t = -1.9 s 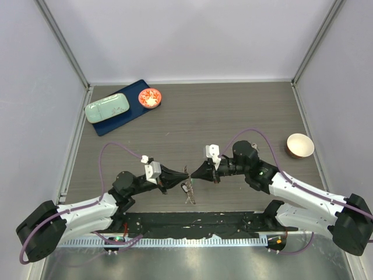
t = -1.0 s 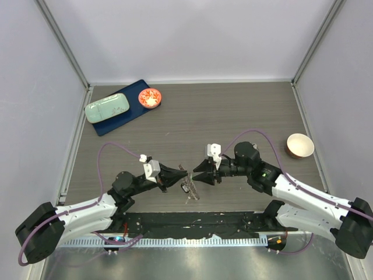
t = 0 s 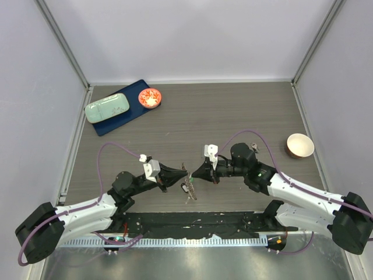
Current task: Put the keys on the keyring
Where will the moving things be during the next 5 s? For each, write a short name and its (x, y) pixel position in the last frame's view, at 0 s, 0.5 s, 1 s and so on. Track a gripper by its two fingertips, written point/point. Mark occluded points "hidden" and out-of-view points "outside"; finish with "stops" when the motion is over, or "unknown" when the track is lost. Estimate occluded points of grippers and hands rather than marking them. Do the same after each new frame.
key with green tag: (191, 178) (191, 177) (191, 175) (192, 174) (196, 173) stops
robot's left gripper: (187, 172)/(187, 172) (187, 169)/(187, 169) (188, 167)/(188, 167) (186, 166)/(186, 166) (180, 163)/(182, 167) (187, 159)/(191, 167) (188, 162)/(190, 170) (194, 166)/(194, 173) (194, 169)/(194, 173) (195, 171)/(195, 171) (193, 168)/(193, 168)
robot's right gripper: (192, 175)/(192, 175) (193, 173)/(193, 173) (191, 174)/(191, 174) (193, 171)/(193, 171) (196, 169)/(196, 169) (198, 168)/(198, 168) stops

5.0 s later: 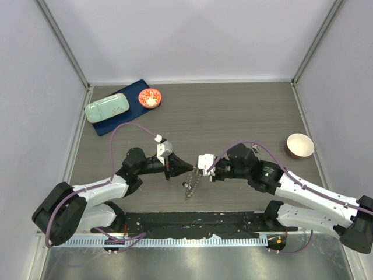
large metal keyring disc: (192, 183) (189, 177) (186, 173) (191, 175) (196, 178) (194, 179) (193, 179) (192, 178) (191, 178) stops
key with black tag: (186, 185) (186, 184) (183, 182) (189, 183) (197, 185) (197, 186) (197, 185) stops
robot's left gripper: (193, 167)/(193, 167) (189, 161)/(189, 161) (184, 158)/(184, 158) (179, 156)/(182, 161) (184, 157)/(188, 166) (190, 162)/(192, 172) (193, 167)/(193, 173) (193, 170)/(193, 171) (190, 167)/(190, 167) (189, 163)/(189, 163) (185, 163)/(186, 166)
robot's right gripper: (200, 170)/(200, 170) (196, 167)/(196, 167) (190, 165)/(190, 165) (195, 166)/(195, 166) stops

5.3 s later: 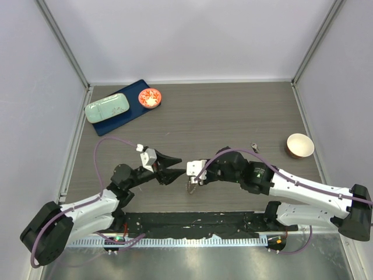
robot's left gripper: (181, 160)/(185, 169) (188, 158)/(192, 169) (193, 163)/(194, 176) (193, 169)/(194, 174) (194, 167)/(194, 176) (193, 166)/(192, 178) (196, 168)/(194, 178) (195, 175)/(194, 177) (194, 175)/(194, 175) (192, 170)/(192, 170) (189, 163)/(189, 163)
robot's right gripper: (196, 167)/(196, 167) (198, 168)/(198, 168) (198, 169)/(198, 169) (198, 171)/(198, 171) (197, 171)/(197, 171) (198, 172)/(198, 172) (198, 175)/(198, 175) (198, 175)/(198, 175) (200, 174)/(200, 174) (200, 172)/(200, 172) (197, 169)/(197, 169)

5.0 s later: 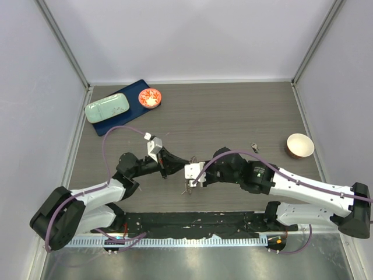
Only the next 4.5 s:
large metal keyring disc: (191, 175) (181, 163) (178, 121) (183, 130) (186, 151) (187, 159) stops
key with green tag: hidden hidden hidden (194, 150) (187, 167) (180, 179) stops
key with black tag: hidden (186, 171) (186, 132) hidden hidden (189, 153) stops
key with red tag: hidden hidden hidden (200, 153) (203, 166) (204, 171) stops
robot's left gripper: (189, 162)/(189, 162) (172, 140)/(178, 144) (135, 132)/(152, 131) (129, 136)/(148, 133) (131, 142)/(150, 141) (125, 144)/(146, 142) (122, 144)/(140, 137) (91, 145)/(112, 138) (90, 154)/(111, 148) (91, 154)/(112, 148)
robot's right gripper: (196, 168)/(196, 168) (188, 151)/(188, 151) (185, 111)/(185, 111) (189, 132)/(189, 132) (188, 165)/(188, 165) (185, 154)/(197, 147) (222, 123)/(244, 122) (274, 121)/(299, 129) (280, 136)/(305, 142) (279, 137)/(302, 143)

